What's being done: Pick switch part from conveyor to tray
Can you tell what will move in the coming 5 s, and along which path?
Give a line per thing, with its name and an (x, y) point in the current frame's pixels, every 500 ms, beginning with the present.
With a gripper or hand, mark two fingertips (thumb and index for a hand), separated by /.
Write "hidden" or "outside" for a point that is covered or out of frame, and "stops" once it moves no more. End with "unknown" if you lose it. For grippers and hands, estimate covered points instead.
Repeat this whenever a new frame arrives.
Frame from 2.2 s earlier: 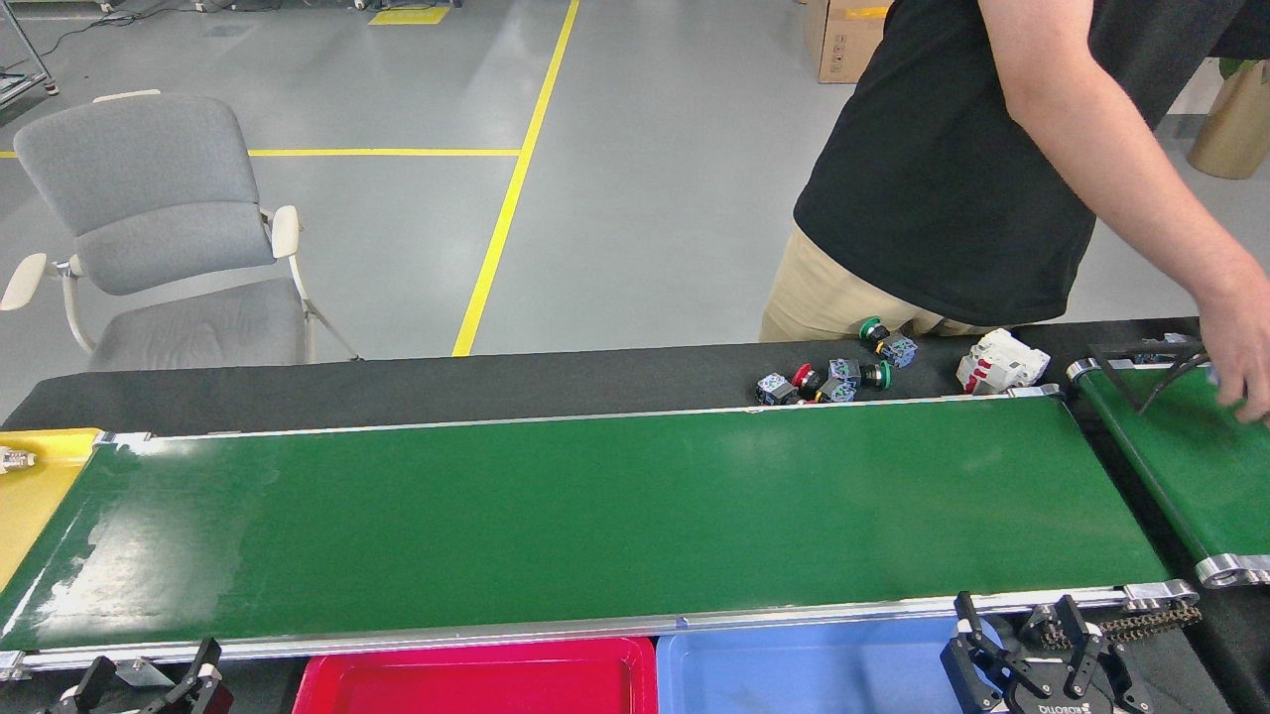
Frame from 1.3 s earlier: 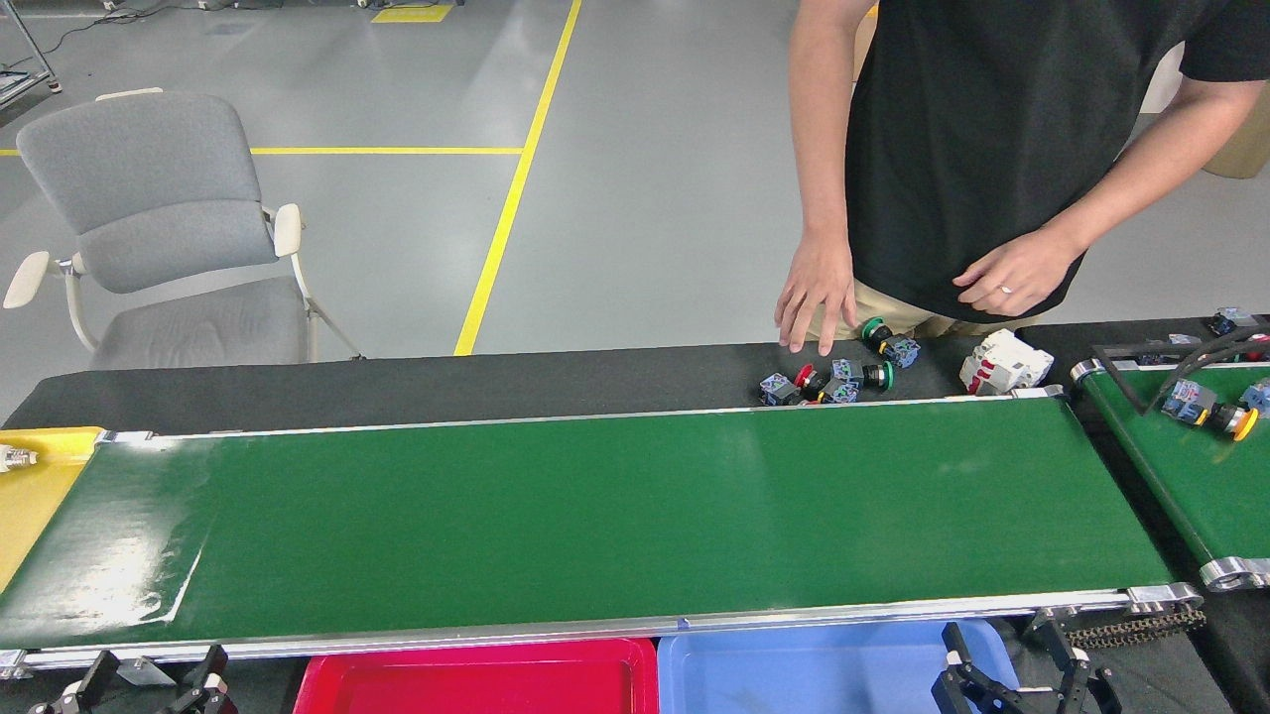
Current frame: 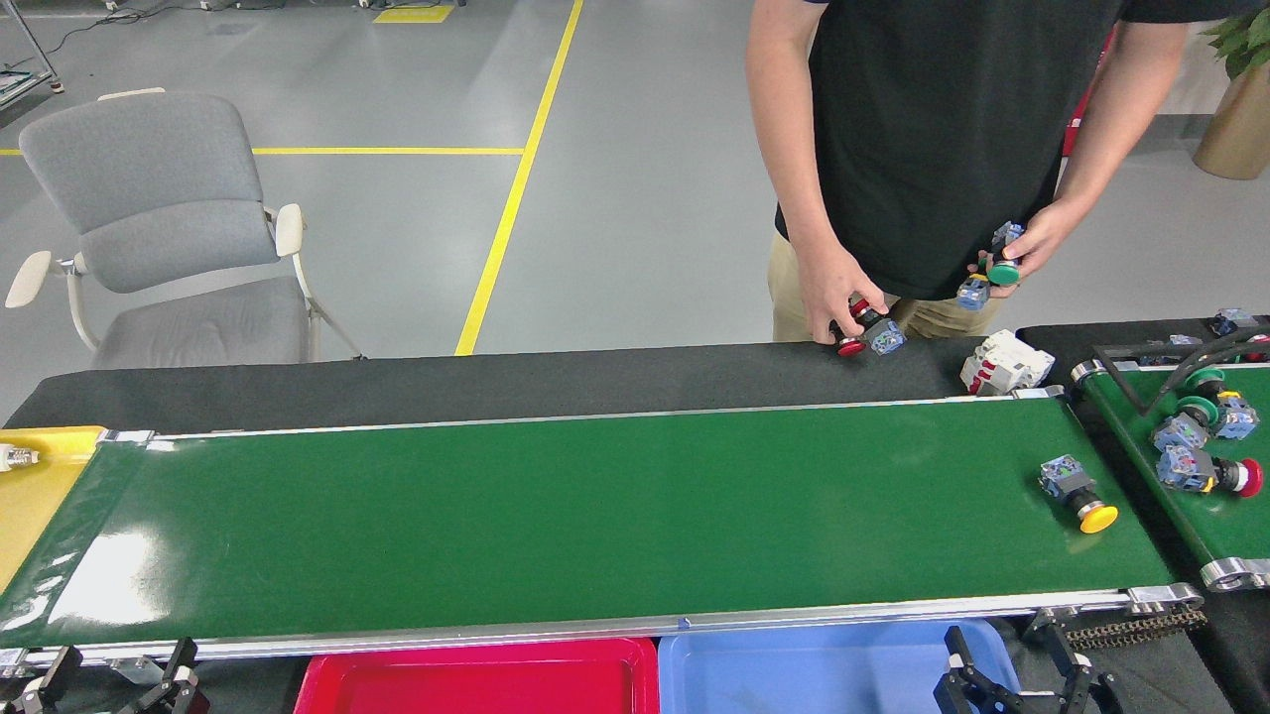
yellow push-button switch: (1077, 494) (1038, 498) (995, 498) (966, 503) (901, 515) (710, 549) hidden hidden hidden hidden hidden
red push-button switch: (1209, 472) (1092, 468) (989, 466) (962, 467) (942, 468) (914, 471) (868, 471) (823, 472) (792, 476) (757, 476) (655, 569)
green push-button switch: (1187, 422) (1102, 442) (1047, 444) (1017, 443) (986, 449) (945, 442) (900, 441) (855, 442) (823, 444) (783, 442) (688, 472)
green push-button switch: (1222, 407) (1184, 409) (1154, 434) (1079, 439) (1043, 448) (999, 449) (953, 449) (909, 451) (879, 455) (843, 456) (801, 457)
red push-button switch: (847, 333) (891, 329) (1208, 321) (1256, 426) (1227, 439) (1179, 458) (1097, 490) (1033, 503) (1002, 509) (965, 512) (922, 513)
red push-button switch: (875, 327) (909, 332) (1235, 302) hidden (1244, 401) (1206, 414) (1158, 429) (1106, 464) (1070, 508) (1033, 514) (990, 516)
green push-button switch: (980, 284) (1016, 252) hidden hidden hidden hidden (1253, 442) (1228, 450) (1173, 468) (1081, 489) (1046, 503)
green push-button switch: (1006, 254) (1044, 224) hidden hidden hidden (1259, 424) (1217, 424) (1174, 430) (1137, 440) (1077, 448) (1035, 452)
white circuit breaker: (1004, 361) (1008, 363) (1008, 363) (1013, 363) (1042, 346) (1141, 274) (1174, 272) (1193, 260) hidden hidden (1244, 431)
white circuit breaker: (996, 373) (996, 373) (996, 373) (1004, 373) (1008, 375) (1008, 375) (1002, 375) (1000, 376) (1057, 347) (1176, 276) hidden
hand on the left: (885, 311)/(857, 335) (910, 316)/(891, 338) (1223, 271)/(1209, 308) (1210, 325)/(1198, 360) (1046, 310)/(1013, 339) (1121, 285)/(1100, 298) (1061, 317)/(1039, 340) (1023, 360)/(982, 387) (1073, 328)/(1042, 364) (1175, 244)/(1170, 297) (1176, 254)/(1178, 289)
hand on the right: (1006, 252)/(998, 284) (1024, 210)/(1032, 242) outside outside (1180, 288)/(1186, 318) (1154, 256)/(1141, 301) (1193, 257)/(1182, 301) (1216, 242)/(1204, 290) outside (1211, 256)/(1193, 303) outside
robot's left gripper: (78, 651)/(184, 644) (83, 644)/(190, 639) (85, 638)/(192, 633) (103, 629)/(207, 626) (110, 635)/(213, 633) (114, 639)/(216, 639) (105, 644)/(207, 642) (96, 653)/(200, 645) (101, 647)/(204, 640) (137, 618)/(235, 615) (146, 623)/(244, 620)
robot's right gripper: (1049, 634)/(956, 634) (1063, 592)/(970, 589) (1059, 550)/(971, 543) (1005, 503)/(942, 498) (943, 495)/(938, 494) (661, 572)/(622, 610) (707, 578)/(642, 629) (1020, 623)/(930, 611) (870, 500)/(792, 507) (764, 478)/(751, 480) (676, 507)/(674, 507)

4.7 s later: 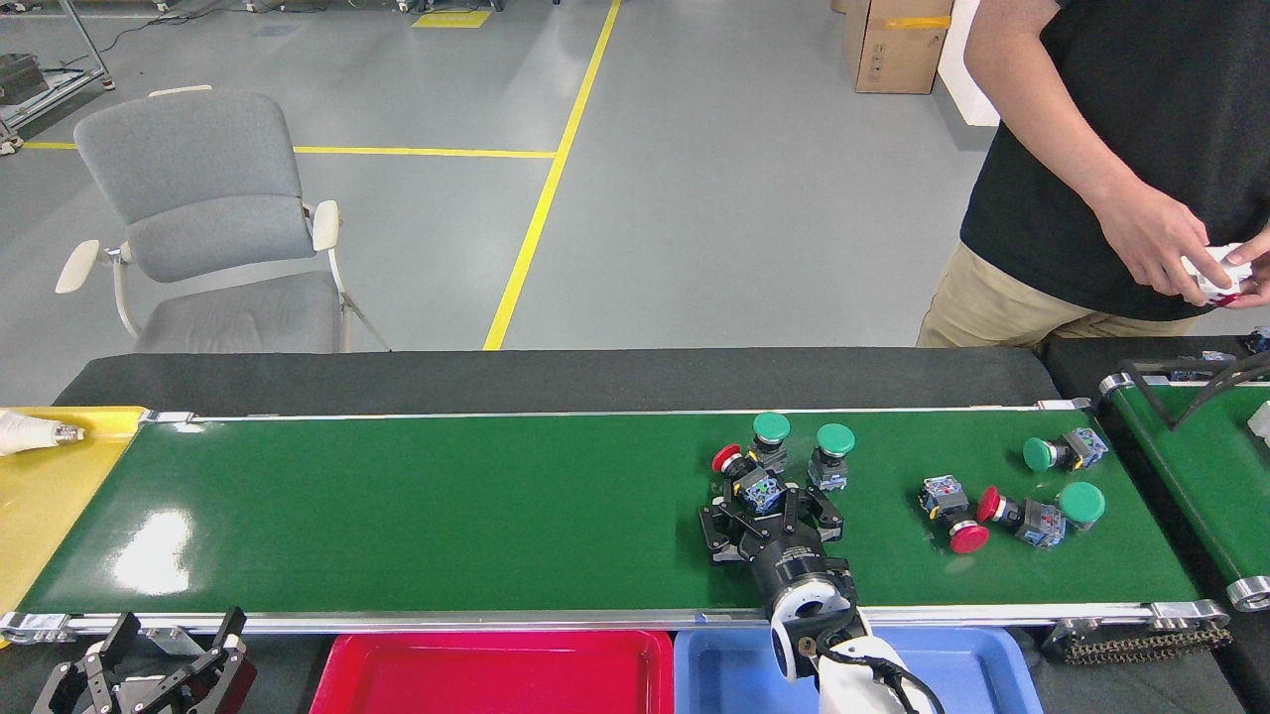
red push-button switch: (748, 478) (599, 625) (549, 687) (548, 688) (548, 688) (548, 688) (539, 690) (535, 692) (545, 688) (552, 685) (553, 678)
green push-button switch: (770, 442) (638, 489) (571, 502) (524, 501) (487, 500) (447, 503) (426, 515) (453, 575) hidden hidden hidden
green push-button switch: (831, 456) (782, 458) (747, 460) (700, 460) (663, 460) (615, 460) (565, 462) (525, 464) (491, 464) (460, 460) (422, 457)
red push-button switch: (952, 512) (903, 514) (868, 516) (819, 516) (778, 517) (708, 528) (576, 654) (570, 701) (614, 708) (629, 706) (630, 702)
red push-button switch: (1022, 516) (971, 516) (935, 520) (887, 519) (847, 517) (791, 511) (738, 508) (696, 510) (663, 512) (628, 510) (588, 496)
green push-button switch: (1076, 506) (1028, 502) (991, 508) (940, 506) (900, 509) (845, 521) (792, 522) (750, 527) (714, 535) (674, 542) (617, 542)
green push-button switch: (1064, 452) (1018, 452) (987, 454) (941, 452) (905, 454) (859, 454) (812, 452) (774, 454) (743, 456) (712, 458) (671, 456)
white circuit breaker: (1264, 422) (1232, 436) (1221, 454) (1172, 457) (1130, 471) (1089, 477) (1036, 474) (1002, 477) (972, 485) (940, 488) (895, 486)
white circuit breaker: (1216, 274) hidden hidden (1256, 434) (1229, 443) (1185, 453) (1119, 460) (1080, 475) (1053, 483) (1021, 488) (977, 486)
red push-button switch: hidden hidden hidden hidden hidden hidden (1260, 406) (1234, 423) (1212, 445) (1178, 465) (1118, 503)
green push-button switch: hidden hidden hidden hidden hidden hidden hidden (1254, 398) (1242, 412) (1239, 431) (1207, 454)
hand on the left: (1210, 246)/(1222, 286) (1156, 259)/(1151, 291) (1227, 335)/(1236, 359) (1224, 327)/(1224, 355) outside (1093, 309)/(1083, 327) (1083, 316)/(1070, 336) (1084, 324)/(1074, 347) (1118, 328)/(1108, 350) (1133, 333)/(1123, 355) (1134, 334)/(1123, 356)
hand on the right: (1226, 260)/(1220, 303) outside outside (1228, 301)/(1248, 317) outside outside outside outside (1226, 339)/(1261, 348) (1244, 349)/(1268, 353) (1242, 351)/(1268, 355)
robot's left gripper: (138, 618)/(236, 614) (145, 623)/(243, 620) (147, 628)/(245, 626) (354, 529)/(438, 547) (412, 502)/(489, 515) (412, 501)/(487, 511) (403, 498)/(460, 502) (466, 618)/(517, 650) (367, 628)/(444, 661) (232, 605)/(322, 609) (326, 492)/(402, 501)
robot's right gripper: (752, 481)/(751, 481) (647, 576)/(580, 638) (765, 572)/(688, 611) (925, 580)/(836, 582) (799, 515)/(763, 517) (730, 514)/(728, 515) (605, 618)/(539, 697) (824, 601)/(736, 624) (954, 603)/(861, 609) (749, 521)/(674, 559) (663, 512)/(596, 552)

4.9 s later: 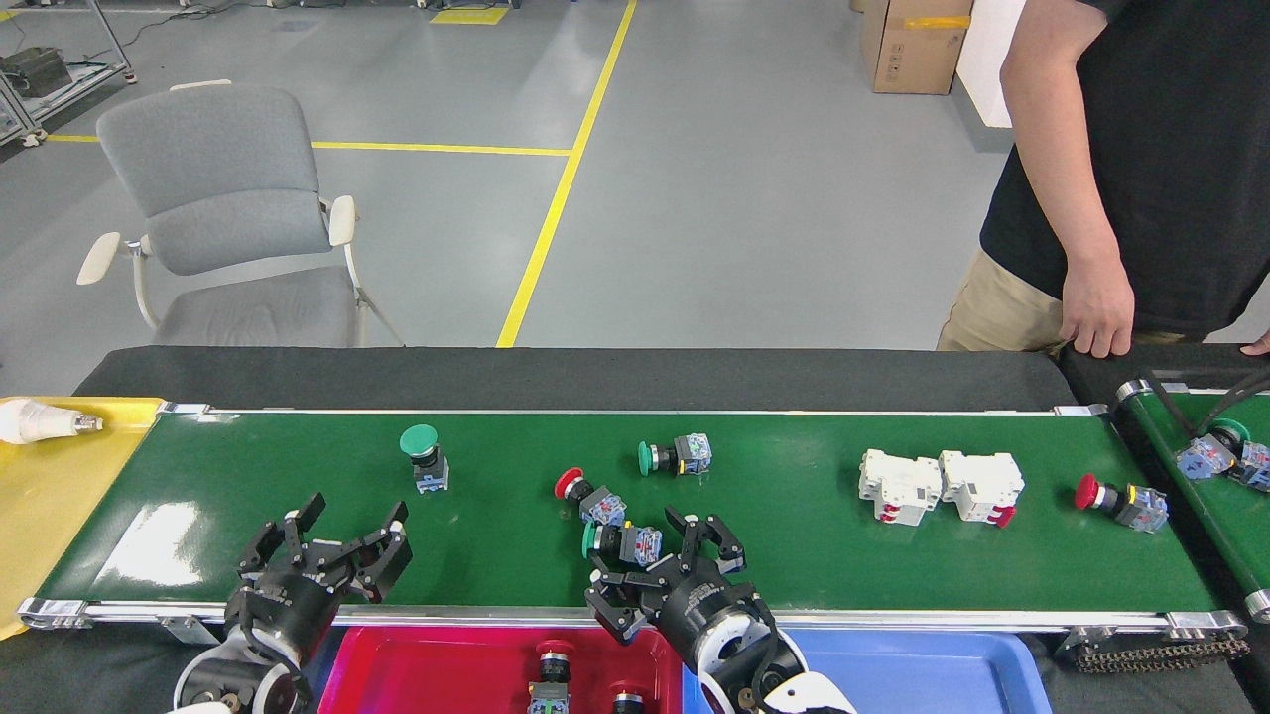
red push-button switch: (552, 678) (559, 676) (544, 679) (531, 681) stops
green push-button switch: hidden (463, 712) (473, 708) (481, 705) (474, 708) (472, 709) (477, 706) stops
green push-button switch: (425, 458) (401, 454) (357, 498) (344, 552) (487, 649) (574, 707) stops
red push-button switch: (591, 498) (568, 484) (510, 491) (455, 497) (409, 501) (367, 503) (333, 499) (303, 490) (304, 484) (311, 469) (445, 652)
green push-button switch: (621, 543) (590, 538) (552, 627) (520, 700) hidden hidden hidden hidden hidden hidden hidden
green push-button switch: (675, 456) (649, 454) (587, 457) (528, 461) (484, 465) (444, 467) (410, 464) (379, 461) (351, 456) (325, 454) (265, 468)
white circuit breaker: (899, 486) (871, 488) (807, 483) (747, 480) (703, 483) (662, 484) (625, 484) (591, 483) (558, 482) (516, 484) (464, 492)
white circuit breaker: (980, 486) (953, 490) (887, 482) (826, 476) (782, 479) (742, 480) (704, 480) (674, 475) (655, 456) (659, 420) (899, 587)
red push-button switch: (1121, 502) (1093, 509) (1025, 497) (961, 486) (917, 489) (877, 491) (838, 492) (802, 492) (768, 490) (725, 486) (676, 494)
red push-button switch: (1256, 468) (1235, 503) (1137, 491) (1048, 480) (1005, 483) (964, 485) (925, 487) (888, 489) (851, 492) (808, 490) (757, 494)
green push-button switch: (1212, 450) (1171, 476) (1106, 468) (1045, 462) (1006, 463) (968, 466) (931, 469) (896, 472) (863, 474) (822, 476) (773, 478)
red push-button switch: hidden hidden hidden (1172, 424) (1123, 458) (1077, 479) (1037, 482) (1003, 486) (970, 490) (929, 492) (880, 490)
hand on the left: (1131, 333)/(1121, 355) (1148, 339)/(1136, 363) (1113, 327)/(1103, 350) (1083, 317)/(1075, 339) (1081, 315)/(1073, 337) (1082, 315)/(1074, 337) (1089, 319)/(1080, 341) (1099, 323)/(1090, 345) (1111, 325)/(1101, 347) (1113, 325)/(1103, 347) (1102, 318)/(1090, 341)
hand on the right: (1242, 351)/(1268, 355) outside outside (1190, 331)/(1224, 337) (1188, 327)/(1222, 335) (1190, 327)/(1224, 335) (1198, 331)/(1232, 339) (1209, 336)/(1244, 343) (1222, 341)/(1256, 349) (1224, 341)/(1256, 349) (1211, 333)/(1245, 341)
robot's left gripper: (325, 502)/(402, 513) (366, 461)/(436, 469) (316, 475)/(333, 472) (376, 558)/(401, 565) (442, 647)/(516, 695) (194, 634)/(292, 633) (249, 507)/(330, 507) (257, 491)/(334, 489) (296, 485)/(354, 484) (336, 476)/(343, 476) (421, 636)/(485, 690)
robot's right gripper: (674, 518)/(602, 558) (597, 535)/(596, 536) (516, 578)/(451, 663) (607, 563)/(532, 631) (993, 565)/(900, 561) (960, 540)/(869, 545) (780, 490)/(703, 510) (709, 477)/(636, 505) (674, 470)/(672, 470) (671, 440)/(670, 440) (928, 609)/(924, 612)

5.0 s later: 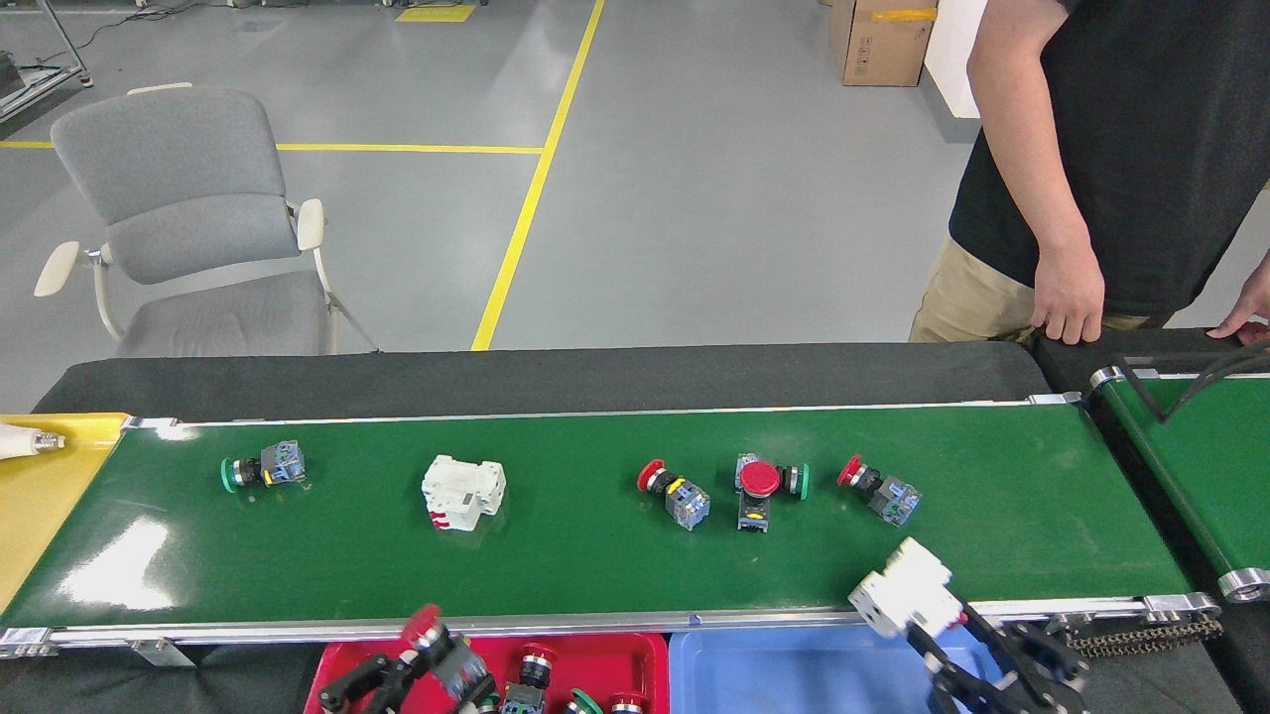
red push-button switch: (448, 656) (566, 682) (569, 678) (569, 675) (569, 672) (569, 672) (577, 672) hidden (574, 678) (574, 678) (561, 682)
green push-button switch: (264, 468) (225, 468) (185, 470) (148, 468) (112, 466) (74, 478) (85, 458) (63, 470) (55, 474) (53, 475) (34, 487)
white circuit breaker: (462, 492) (423, 494) (380, 494) (338, 493) (317, 487) (327, 476) (383, 487) (595, 543) (728, 622) (752, 681) (733, 695)
white circuit breaker: (905, 591) (889, 708) (885, 708) (877, 707) (880, 705) (893, 704) (893, 706) (887, 706) (885, 706) (885, 706) (875, 702)
red push-button switch: (675, 494) (636, 496) (588, 498) (546, 497) (505, 496) (467, 496) (439, 492) (380, 499) (330, 502) (285, 503) (225, 515)
red push-button switch: (756, 494) (715, 498) (668, 498) (621, 497) (578, 497) (538, 498) (506, 496) (488, 518) (452, 527) (406, 529) (347, 537)
green push-button switch: (772, 478) (735, 480) (689, 482) (647, 481) (606, 480) (570, 480) (539, 478) (484, 482) (435, 485) (390, 487) (332, 497)
red push-button switch: (879, 490) (842, 494) (793, 494) (749, 493) (707, 493) (650, 500) (591, 670) hidden hidden hidden hidden
hand on the left: (1101, 317)/(1089, 341) (1105, 319)/(1095, 341) (1105, 319)/(1095, 341) (1103, 319)/(1092, 341) (1103, 320)/(1092, 343) (1105, 321)/(1095, 345) (1125, 329)/(1115, 351) (1109, 322)/(1099, 344) (1011, 287)/(994, 305) (851, 229)/(835, 242) (729, 167)/(715, 181)
hand on the right: (1210, 333)/(1244, 341) (1215, 335)/(1248, 343) (1215, 335)/(1248, 343) (1212, 335)/(1246, 343) (1212, 337)/(1247, 344) (1215, 339)/(1250, 345) (1236, 347)/(1266, 353) (1219, 338)/(1251, 346) (1121, 316)/(1145, 330) (1016, 291)/(1022, 313) (855, 249)/(856, 271)
robot's left gripper: (426, 640)/(490, 696) (331, 610)/(412, 633) (253, 544)/(336, 551) (272, 498)/(348, 505) (303, 489)/(319, 490) (315, 487)/(324, 488) (367, 501)/(372, 503) (509, 535)/(514, 538) (744, 625)/(820, 702) (552, 623)/(634, 654) (210, 638)/(305, 636)
robot's right gripper: (936, 615)/(930, 618) (1034, 679)/(956, 702) (1012, 598)/(924, 604) (819, 490)/(748, 521) (707, 497)/(699, 501) (653, 513)/(651, 514) (586, 626)/(518, 712) (974, 571)/(880, 567) (1045, 584)/(949, 577) (1025, 579)/(932, 579) (1023, 587)/(929, 593)

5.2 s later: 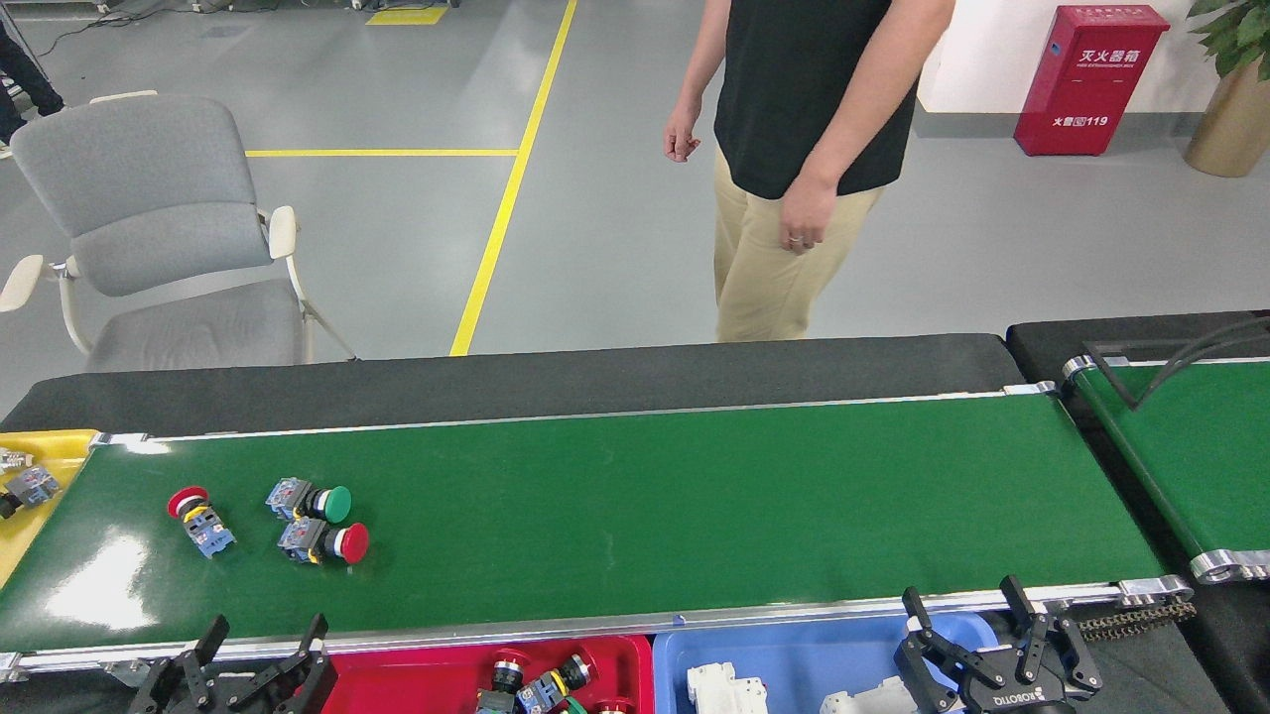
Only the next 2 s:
green push-button switch: (24, 494) (37, 484) (38, 484) (48, 478) (52, 476)
red push-button switch: (200, 522) (174, 516) (130, 518) (99, 511) (55, 521)
red push-button switch: (323, 541) (293, 538) (253, 536) (446, 641) (540, 690)
green push-button switch: (309, 502) (281, 496) (237, 498) (206, 495) (171, 495)
hand on the left: (696, 145)/(683, 161) outside (696, 161)/(695, 175) (688, 178)/(686, 190) (597, 188)/(592, 201)
hand on the right: (782, 230)/(784, 250) (720, 221)/(723, 244) (726, 226)/(730, 248) (747, 247)/(751, 268) (657, 271)/(661, 289)
robot's left gripper: (225, 621)/(318, 621) (240, 536)/(322, 533) (226, 535)/(304, 524) (386, 593)/(411, 600) (390, 633)/(464, 653)

